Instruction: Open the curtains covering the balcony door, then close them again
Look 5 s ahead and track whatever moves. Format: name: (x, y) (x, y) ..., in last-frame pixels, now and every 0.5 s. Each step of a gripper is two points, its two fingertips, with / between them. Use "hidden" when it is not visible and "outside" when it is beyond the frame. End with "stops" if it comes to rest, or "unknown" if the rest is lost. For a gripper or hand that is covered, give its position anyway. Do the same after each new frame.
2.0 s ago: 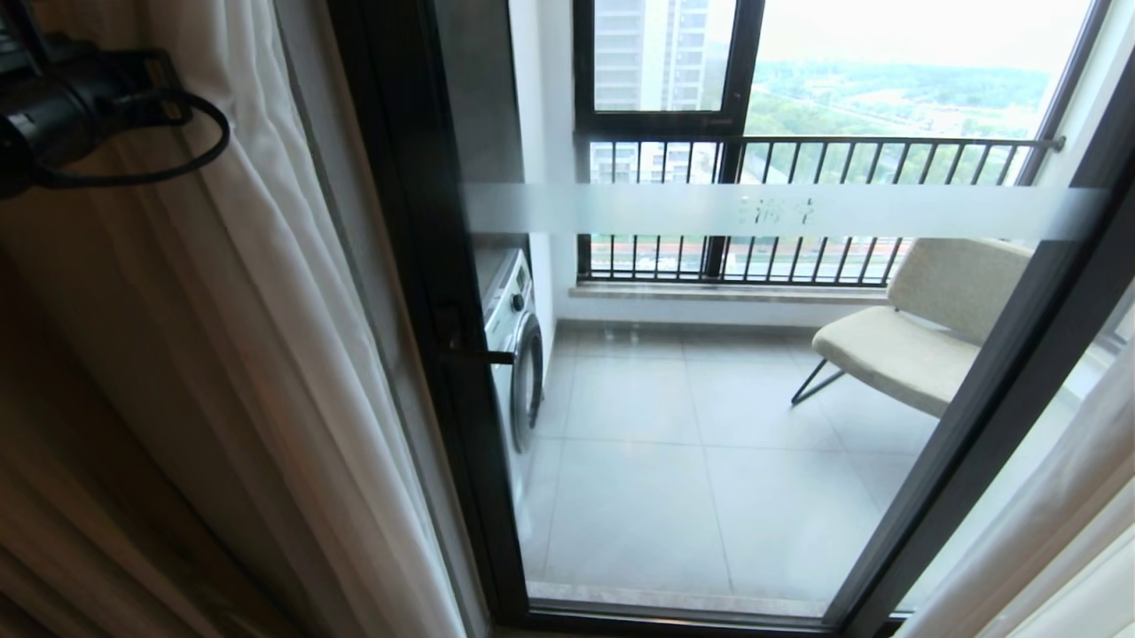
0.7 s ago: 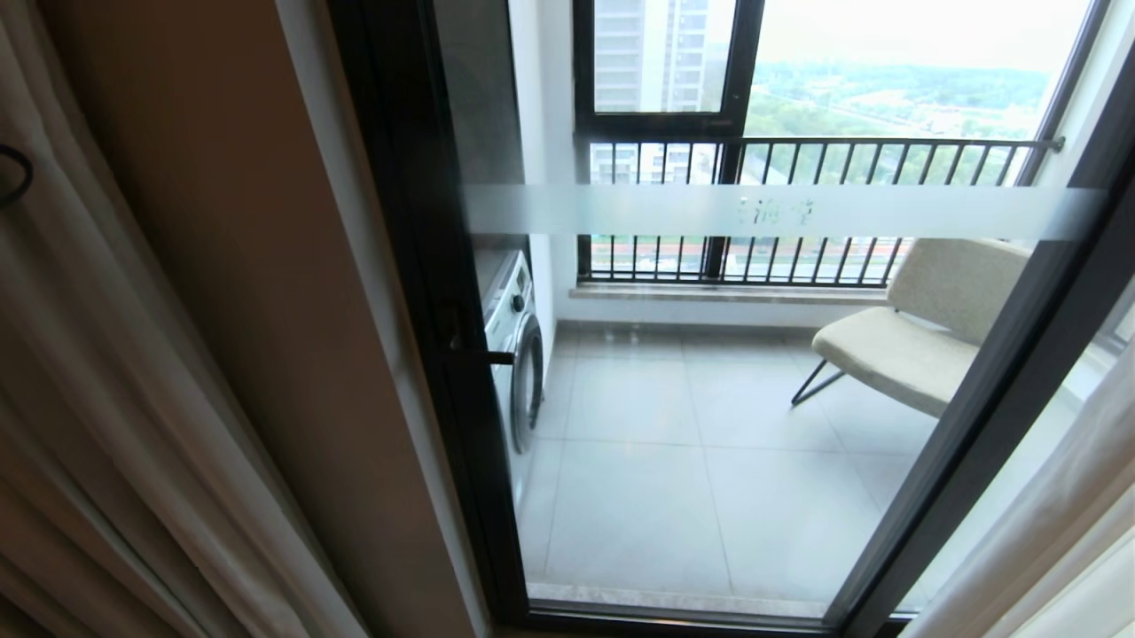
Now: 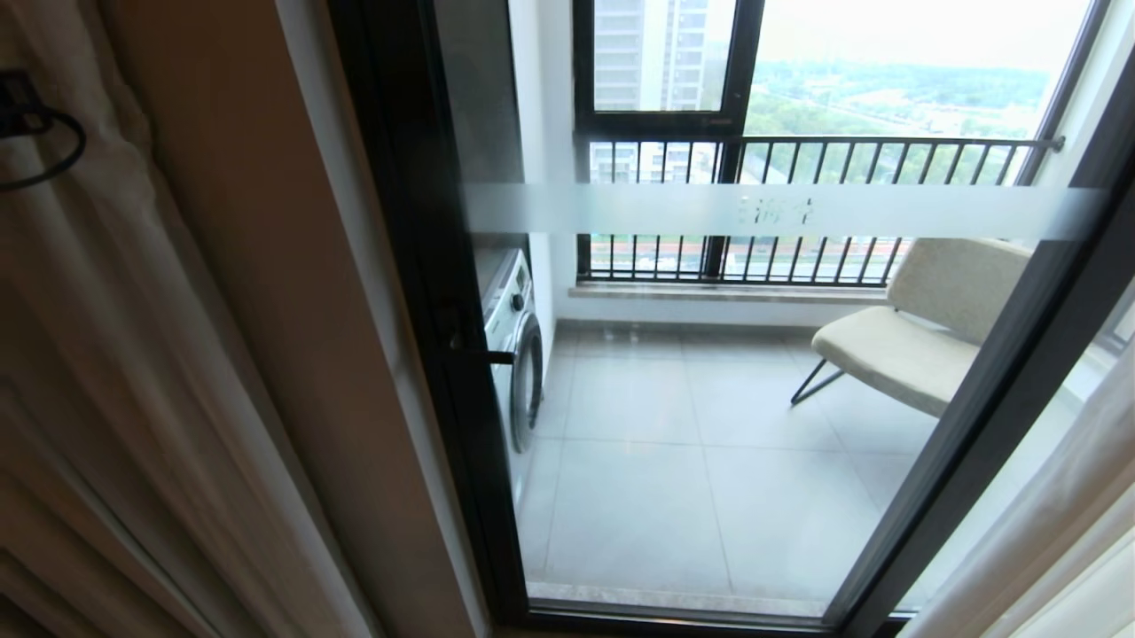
left gripper: (43, 83)/(28, 76) (41, 58)/(27, 50) (39, 32)/(25, 25) (49, 33)/(31, 26) (65, 57)/(7, 47) (52, 122)/(0, 107) (14, 131)/(0, 119) (45, 201)/(0, 191) (110, 369)/(0, 344) (170, 526)/(0, 487) outside

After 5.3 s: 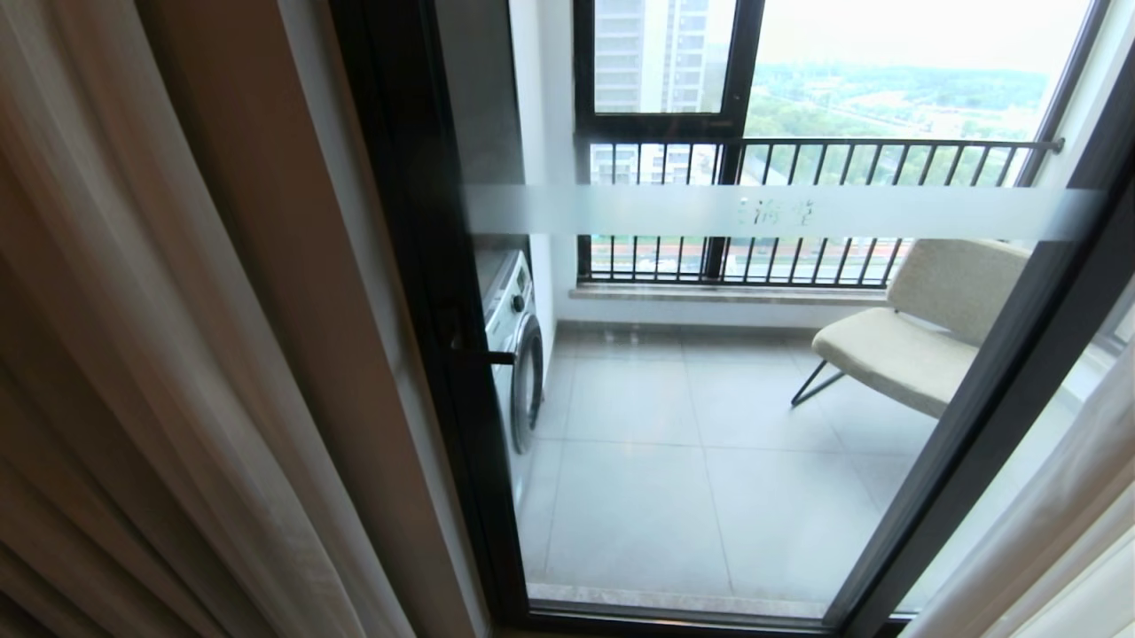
white sheer curtain: (138, 383) (138, 383) (138, 383) (138, 383) (128, 398) (114, 427) (102, 464) (95, 490) (90, 507) stops
white sheer curtain: (1059, 541) (1059, 541) (1059, 541) (1058, 540) (1049, 510) (1034, 456) (1011, 397) (991, 367) (975, 354) stops

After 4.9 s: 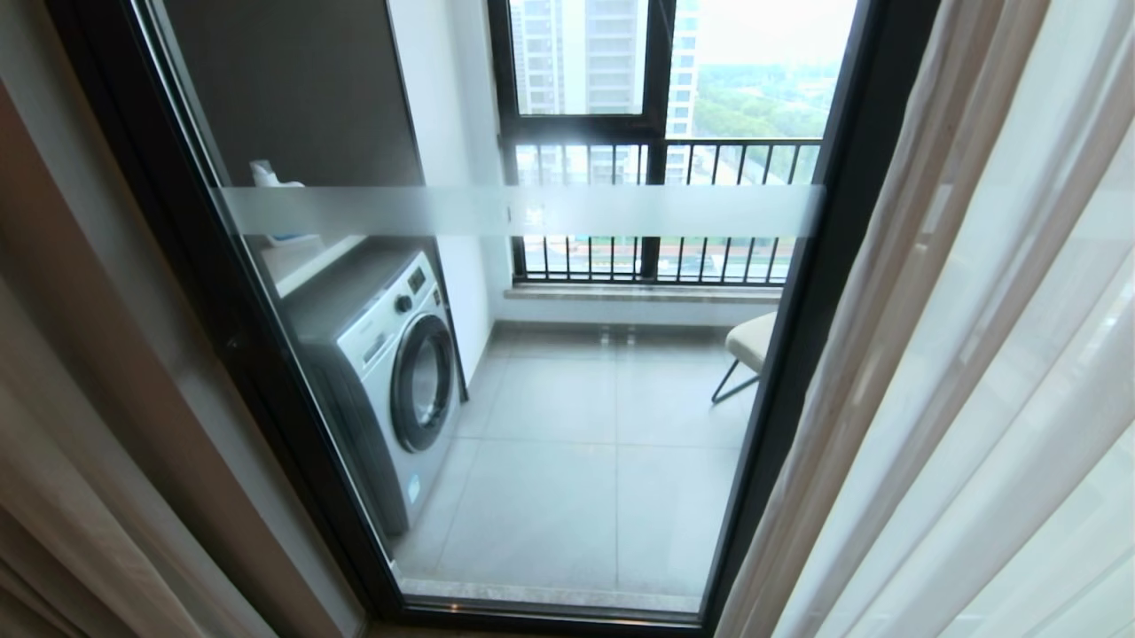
right gripper: outside outside outside outside outside outside (972, 145)/(1057, 116) (909, 134)/(999, 109) (879, 124)/(964, 105) (888, 117)/(944, 104) (925, 113)/(938, 106)

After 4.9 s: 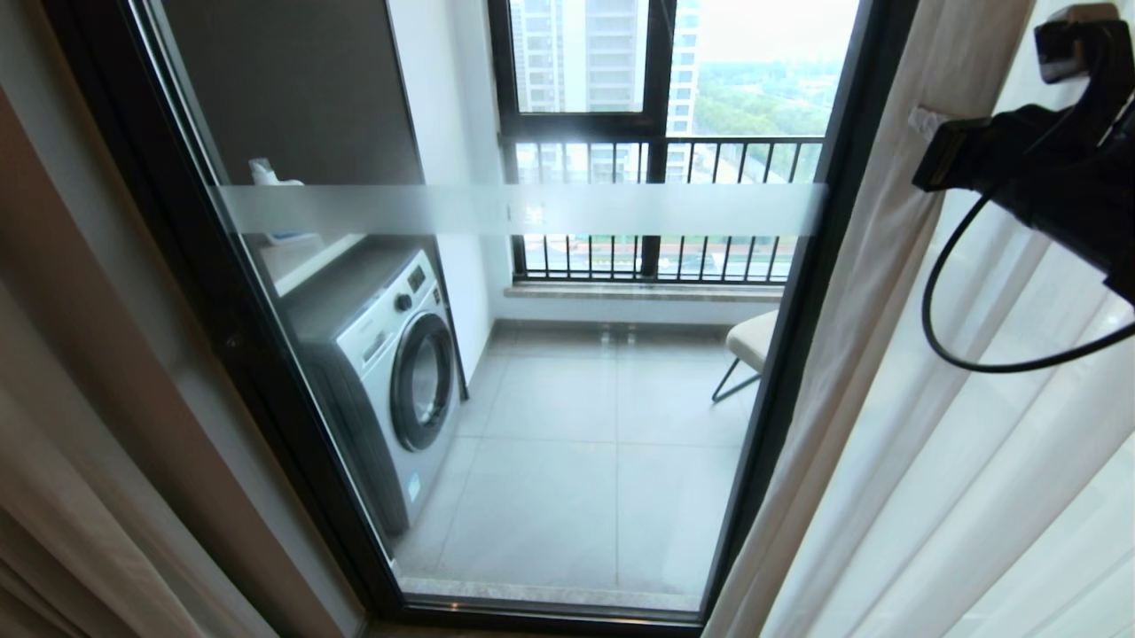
white sheer curtain: (90, 507) (90, 507) (90, 507) (90, 507) (90, 507) (90, 507) (90, 507) (90, 507) (89, 509) (86, 515) (80, 531)
white sheer curtain: (974, 354) (988, 357) (1007, 360) (1015, 363) (1017, 365) (1019, 371) (1019, 371) (1021, 369) (1022, 368) (1018, 373) (1011, 376)
right gripper: (913, 117)/(928, 108) (959, 105)/(968, 100) (1010, 101)/(1019, 96) (1039, 97)/(1048, 92) (1054, 96)/(1063, 91) (1066, 98)/(1075, 93) (1067, 101)/(1076, 95) (1066, 107)/(1075, 101) (1072, 112)/(1081, 107) (1087, 115)/(1096, 109) (1106, 118)/(1115, 112)

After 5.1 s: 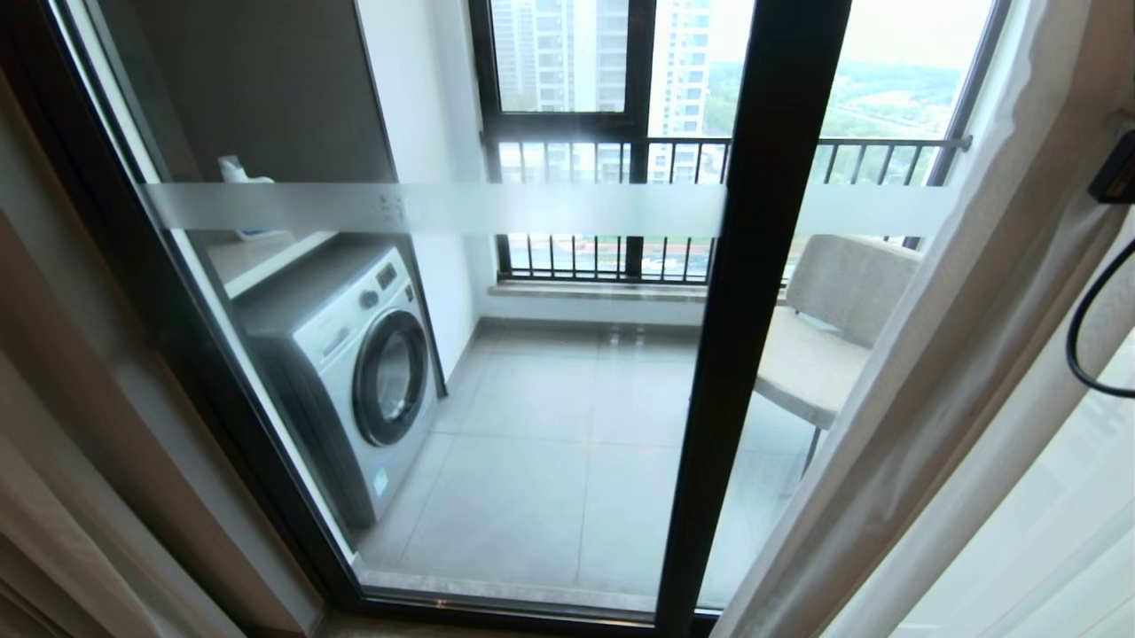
white sheer curtain: (78, 537) (70, 555) (63, 569) (53, 585) (44, 597) (35, 607) (26, 615) stops
white sheer curtain: (1009, 378) (1022, 392) (1034, 406) (1043, 418) (1047, 421) (1050, 422) (1046, 420) (1046, 417) (1043, 418) (1044, 426) (1046, 440)

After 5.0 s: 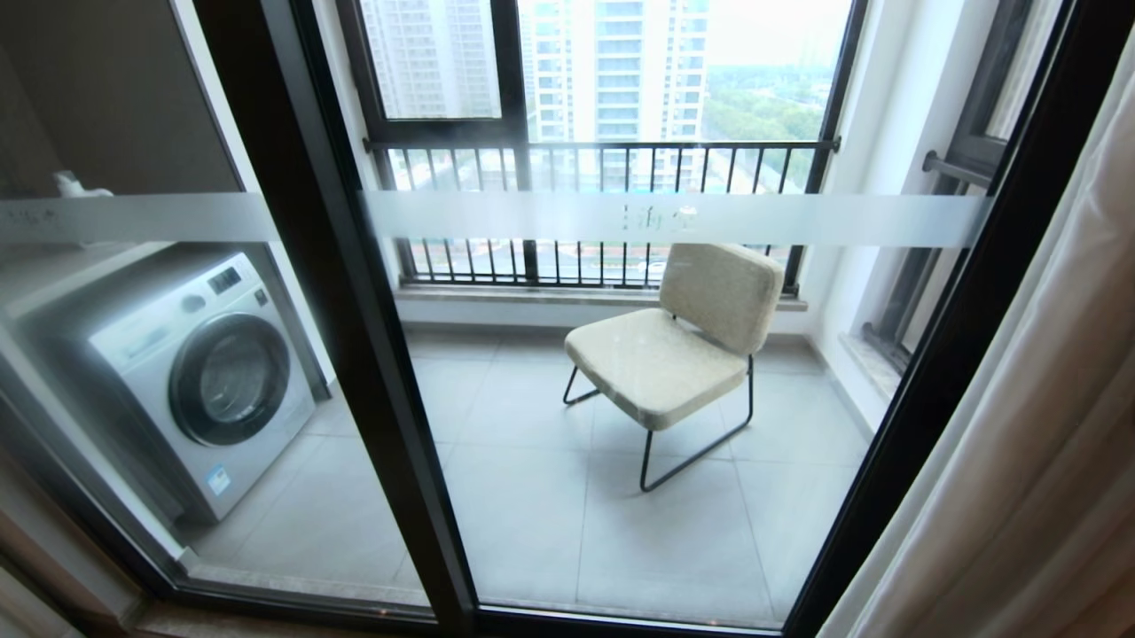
white sheer curtain: (1046, 440) (1055, 494) (1071, 526) (1087, 555) (1089, 560) (1081, 549) stops

